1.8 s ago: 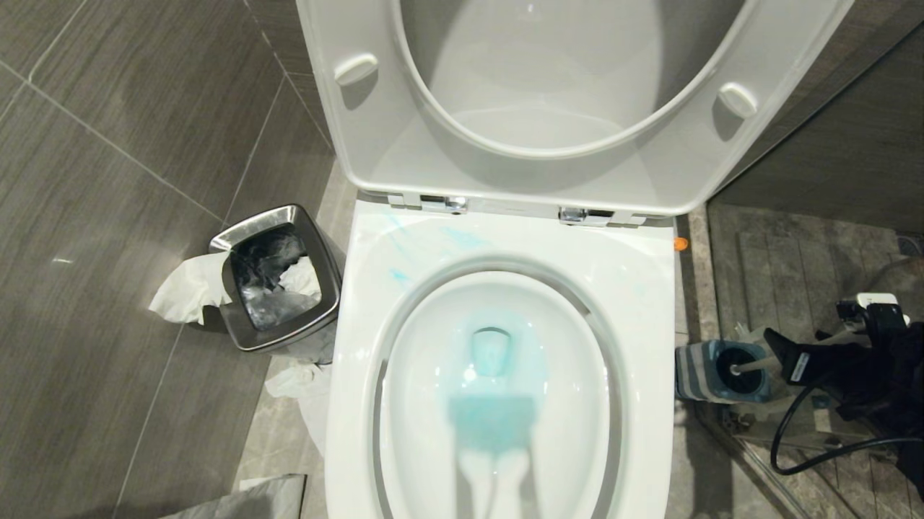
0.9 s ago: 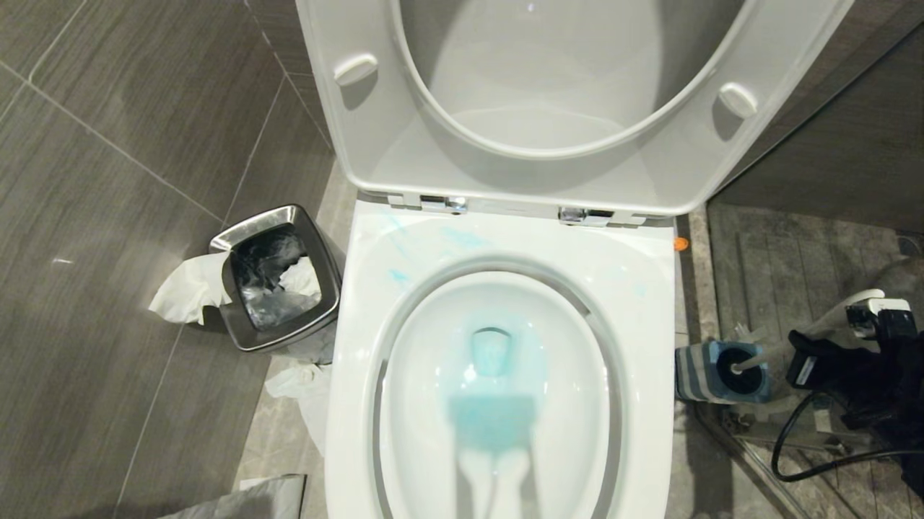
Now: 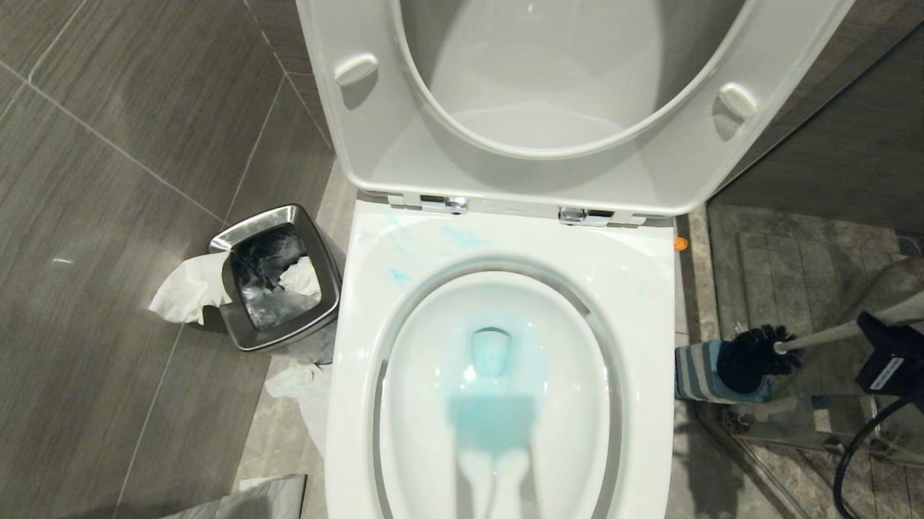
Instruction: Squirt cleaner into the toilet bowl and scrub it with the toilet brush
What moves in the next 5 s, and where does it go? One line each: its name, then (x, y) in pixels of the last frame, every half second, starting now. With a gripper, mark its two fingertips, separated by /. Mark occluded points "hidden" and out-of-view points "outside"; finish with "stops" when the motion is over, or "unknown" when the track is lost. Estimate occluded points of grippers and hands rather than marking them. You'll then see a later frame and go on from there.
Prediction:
toilet brush with white handle and black bristles: (840, 327) (872, 285) (888, 278) (897, 278) (902, 275) (905, 262) (896, 246) (868, 236) (798, 198) (680, 153) (593, 225)
robot's right gripper: (868, 320)/(879, 321) outside outside outside outside outside outside outside (864, 106)/(876, 107) (689, 124)/(702, 125) (584, 205)/(595, 205)

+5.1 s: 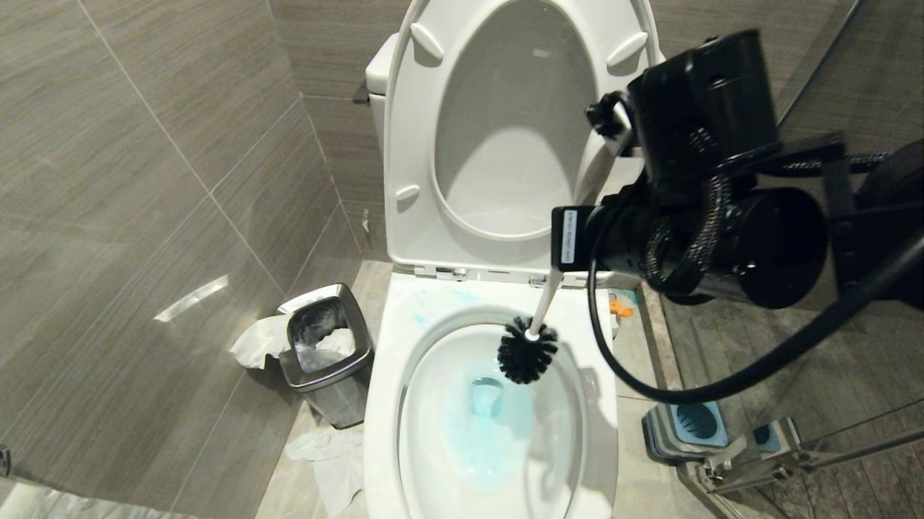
toilet brush with white handle and black bristles: (570, 244) (540, 286) (512, 325) (496, 340) (499, 323) (506, 307) (490, 339) (490, 341) (524, 282) (537, 272) (513, 310)
robot's right gripper: (566, 230)/(577, 230) (517, 287)/(526, 287) (512, 307)/(519, 306) (494, 331)/(501, 330) (500, 299)/(509, 298) (502, 295)/(511, 294) (489, 320)/(496, 319) (487, 327)/(494, 326) (517, 270)/(526, 270) (533, 262)/(542, 261) (512, 294)/(520, 294)

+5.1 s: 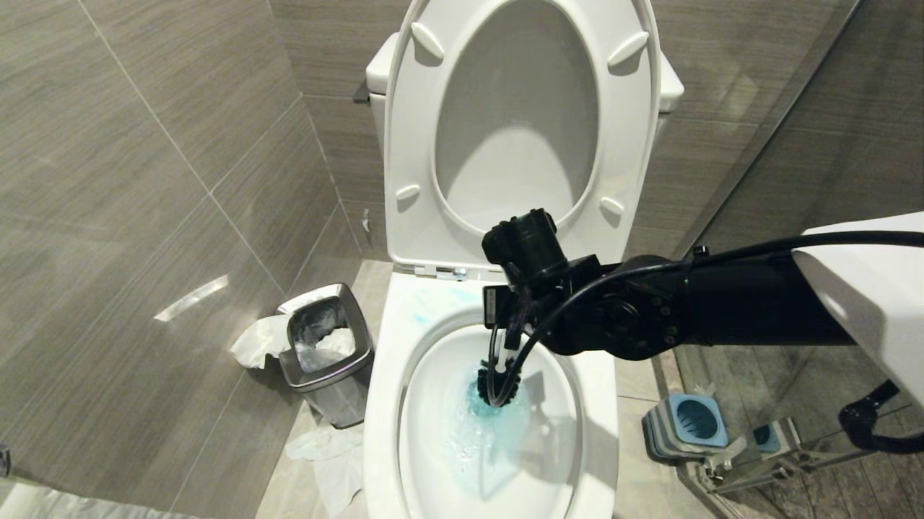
toilet brush with white handle and black bristles: (510, 316) (491, 298) (446, 333) (503, 402) (589, 345) (539, 300) (523, 341) (518, 385) (568, 358) (533, 310) (507, 330)
robot's right gripper: (511, 296)/(519, 296) (493, 282)/(500, 282) (444, 312)/(453, 311) (492, 385)/(502, 382) (584, 331)/(594, 330) (536, 282)/(544, 282) (464, 311)/(473, 309) (509, 371)/(518, 368) (575, 344)/(584, 342) (527, 287)/(535, 286) (473, 294)/(481, 293)

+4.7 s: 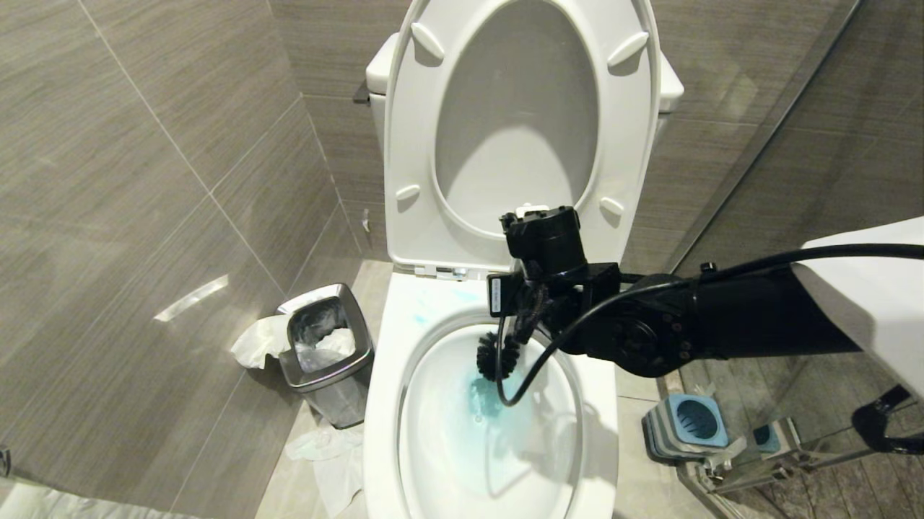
toilet brush with white handle and black bristles: (515, 294) (503, 348) (491, 402) (521, 384) (548, 314) (478, 314) (457, 399) (494, 384) (539, 353) (505, 347) (484, 349)
robot's right gripper: (511, 278)/(519, 277) (450, 309)/(458, 308) (444, 390)/(453, 387) (557, 372)/(566, 371) (560, 302)/(568, 302) (477, 294)/(485, 293) (445, 382)/(454, 379) (541, 415)/(551, 411) (530, 342)/(540, 340) (505, 327)/(513, 325) (479, 336)/(486, 334)

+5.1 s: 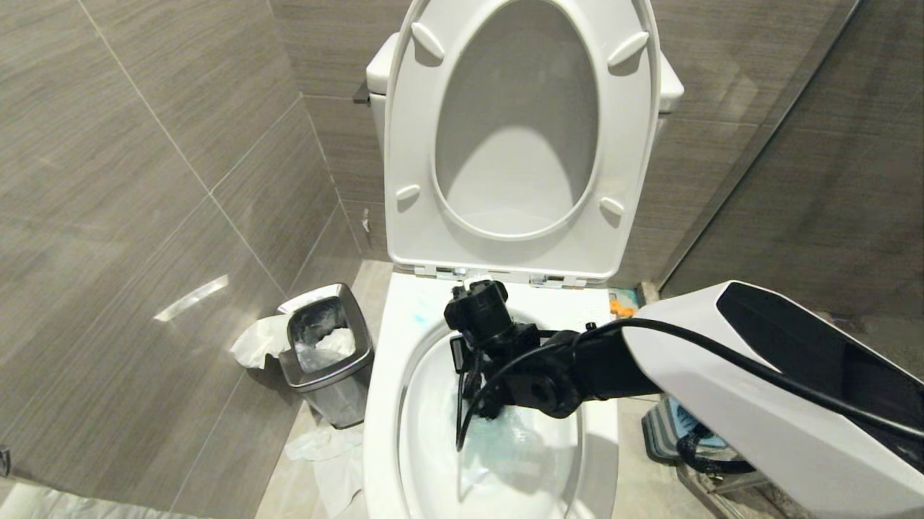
toilet brush with white handle and black bristles: (479, 350) (495, 286) (495, 290) (484, 335) (489, 340) (519, 315) (541, 324) (506, 352) (467, 361) (467, 323) (505, 326)
robot's right gripper: (479, 334)/(485, 333) (495, 261)/(503, 259) (494, 261)/(502, 260) (482, 328)/(489, 326) (479, 344)/(487, 343) (519, 300)/(528, 299) (535, 312)/(544, 310) (505, 342)/(514, 340) (455, 352)/(463, 349) (462, 307)/(469, 305) (506, 305)/(514, 303)

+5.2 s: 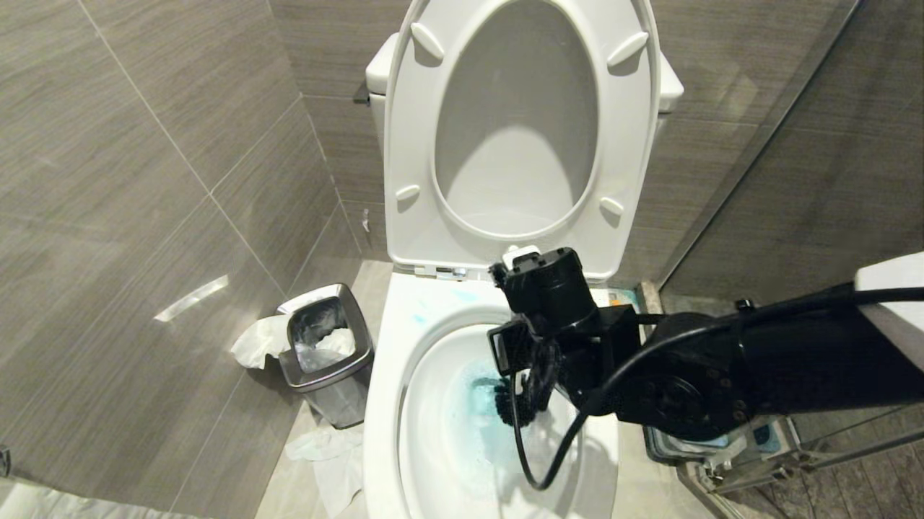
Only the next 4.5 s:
toilet brush with white handle and black bristles: (518, 336) (479, 353) (479, 361) (490, 367) (501, 373) (464, 332) (452, 316) (455, 351) (462, 360) (472, 346)
robot's right gripper: (513, 323)/(521, 321) (480, 350)/(488, 347) (450, 303)/(459, 300) (493, 293)/(501, 291) (493, 363)/(502, 358) (438, 347)/(448, 341) (461, 282)/(469, 279) (457, 328)/(464, 325) (463, 357)/(470, 354) (467, 331)/(475, 328)

